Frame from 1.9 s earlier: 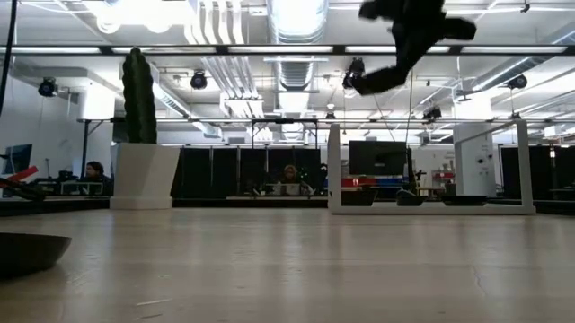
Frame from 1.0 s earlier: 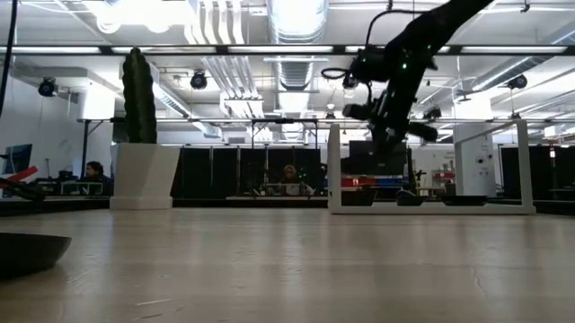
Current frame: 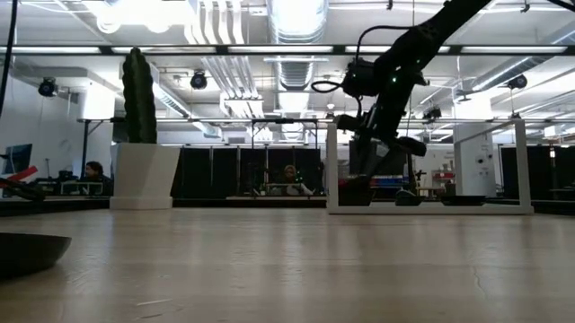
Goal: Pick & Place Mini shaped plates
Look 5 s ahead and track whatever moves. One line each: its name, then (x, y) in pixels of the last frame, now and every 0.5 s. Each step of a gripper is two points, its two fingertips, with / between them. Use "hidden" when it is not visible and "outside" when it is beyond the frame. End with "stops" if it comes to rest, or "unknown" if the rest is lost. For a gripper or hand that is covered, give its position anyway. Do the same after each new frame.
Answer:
black teardrop mini plate: (11, 255) (11, 255) (11, 255) (11, 255) (11, 255) (10, 242) (18, 243) (29, 242) (145, 148) (313, 80) (380, 149)
robot's left gripper: outside outside (118, 28)/(107, 20) (9, 65)/outside outside outside outside outside (116, 141)/(116, 141) (298, 77)/(298, 77) (379, 148)/(379, 148)
robot's right gripper: (358, 173)/(367, 176) (359, 129)/(368, 134) (362, 41)/(366, 49) outside/(376, 10) outside/(377, 6) outside/(380, 9) (379, 1)/(380, 8) (379, 0)/(380, 9) (379, 1)/(380, 8) outside outside

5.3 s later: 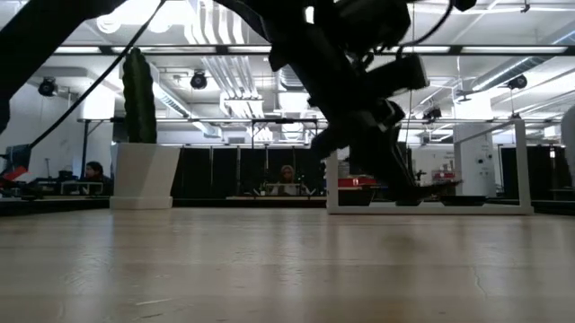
black teardrop mini plate: (420, 191) (419, 200) (417, 208) (419, 214) stops
robot's left gripper: (406, 184)/(406, 184) (410, 201)/(410, 201) (409, 201)/(409, 201) (409, 188)/(409, 192) (360, 66)/(360, 65) outside outside outside outside outside outside
robot's right gripper: outside outside outside outside (419, 31)/(420, 37) (414, 106)/(420, 114) (409, 172)/(416, 175) (406, 204)/(413, 207) (408, 219)/(413, 220) (401, 178)/(401, 178) (409, 173)/(411, 175)

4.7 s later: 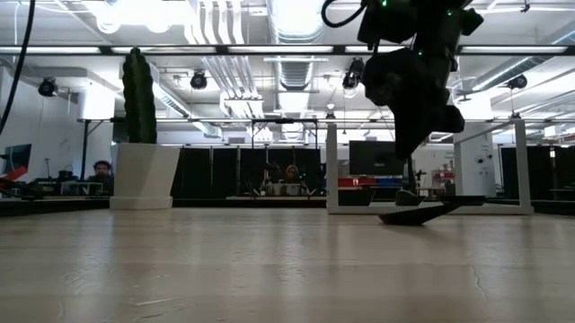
black teardrop mini plate: (417, 214) (417, 214) (414, 214) (419, 215) (409, 169) (395, 162) (400, 173) (404, 184) (408, 195) stops
robot's right gripper: (400, 158)/(400, 158) (418, 194)/(424, 197) (415, 212)/(420, 214) (415, 220)/(415, 220) (407, 173)/(407, 174) (403, 167)/(403, 167) (423, 183)/(423, 183) (418, 195)/(418, 195) (407, 189)/(415, 190) (379, 118)/(380, 118) (361, 28)/(361, 28)

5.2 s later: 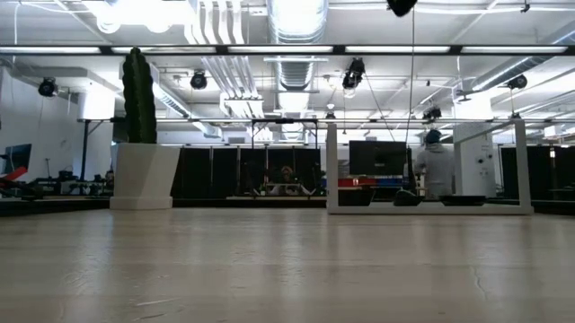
robot's left gripper: outside outside outside outside outside outside (135, 30)/(135, 30) (138, 65)/(138, 65) (138, 81)/(138, 81) stops
robot's right gripper: outside outside outside outside outside outside (467, 18)/(467, 18) (460, 38)/(460, 38) (459, 43)/(458, 43) stops

